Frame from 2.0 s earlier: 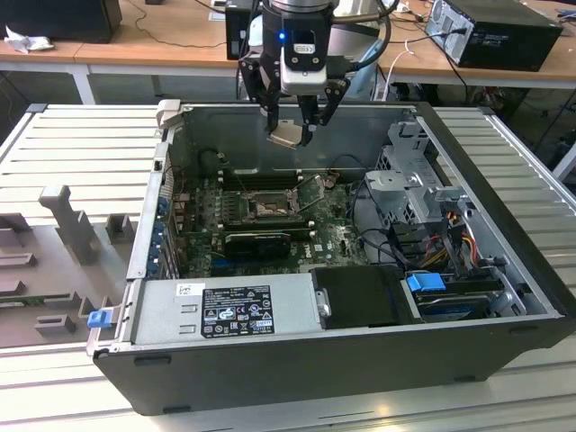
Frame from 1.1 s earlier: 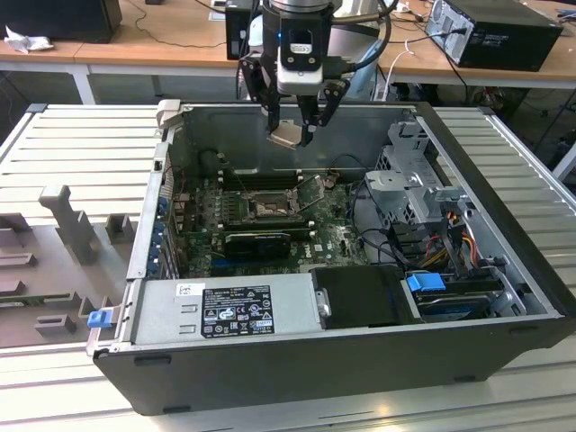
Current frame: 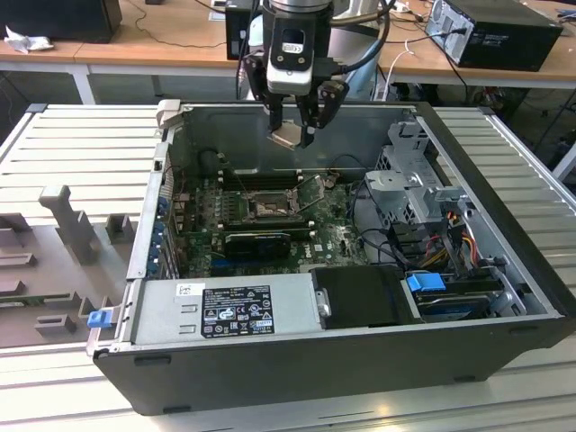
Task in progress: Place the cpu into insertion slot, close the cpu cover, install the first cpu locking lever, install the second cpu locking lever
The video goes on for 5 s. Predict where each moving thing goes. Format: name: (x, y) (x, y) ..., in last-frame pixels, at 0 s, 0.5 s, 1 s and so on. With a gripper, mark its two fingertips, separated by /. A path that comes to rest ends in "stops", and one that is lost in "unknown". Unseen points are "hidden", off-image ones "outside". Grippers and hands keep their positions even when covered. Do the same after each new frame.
gripper: (304, 147)/(278, 134) (304, 147)/(279, 134) (304, 148)/(280, 134) (304, 148)/(281, 134) (304, 150)/(283, 134) (304, 151)/(285, 134) (303, 153)/(288, 135) (302, 155)/(291, 136) (301, 156)/(291, 137) stops

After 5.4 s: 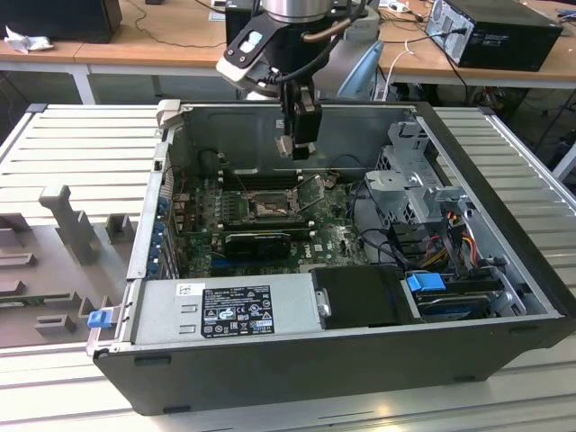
square silver CPU: (295, 146) (296, 146) (296, 147) (296, 147) (296, 148) (296, 149) (296, 150) (296, 150) (297, 152) (296, 154) (295, 158)
gripper: (300, 160)/(293, 141) (299, 161)/(294, 142) (298, 162)/(295, 142) (298, 162)/(295, 143) (297, 163)/(296, 143) (296, 164)/(297, 144) (296, 164)/(298, 145) (295, 165)/(299, 146) (296, 166)/(298, 147) (297, 168)/(296, 148) (295, 172)/(293, 152)

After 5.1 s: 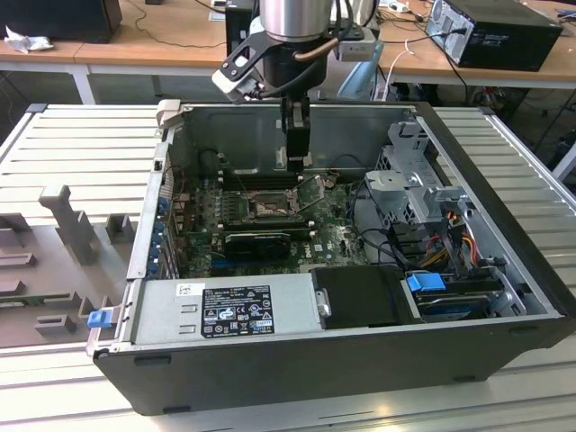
square silver CPU: (294, 158) (294, 162) (292, 166) (290, 170) (288, 174) (286, 178) (283, 182) (281, 185) (278, 188) (276, 191) (274, 195)
gripper: (295, 173)/(293, 153) (295, 176)/(293, 156) (294, 180)/(292, 160) (291, 185)/(289, 165) (290, 190)/(287, 170) (286, 195)/(283, 176) (285, 198)/(281, 179) (281, 201)/(278, 181) (279, 203)/(276, 184) (277, 206)/(274, 187) (274, 209)/(271, 191)

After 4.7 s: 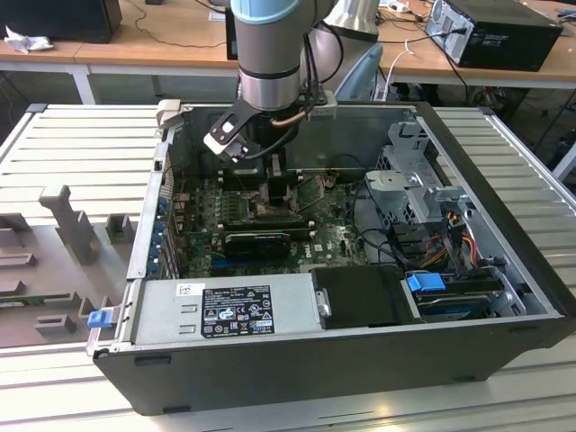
square silver CPU: (275, 193) (274, 196) (273, 198) (272, 200) stops
gripper: (276, 207)/(273, 188) (273, 210)/(271, 192) (272, 212)/(270, 193) (271, 214)/(269, 196) stops

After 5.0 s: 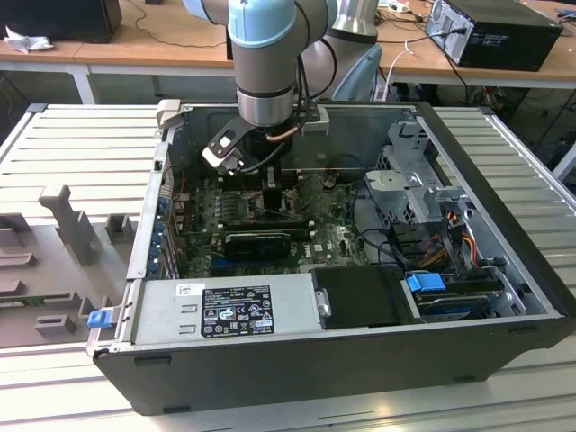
gripper: (272, 218)/(270, 198) (272, 217)/(270, 196) (272, 213)/(270, 195) (272, 205)/(271, 202) (271, 202)/(271, 202) (272, 198)/(272, 198) (276, 198)/(276, 198) (280, 198)/(280, 198) stops

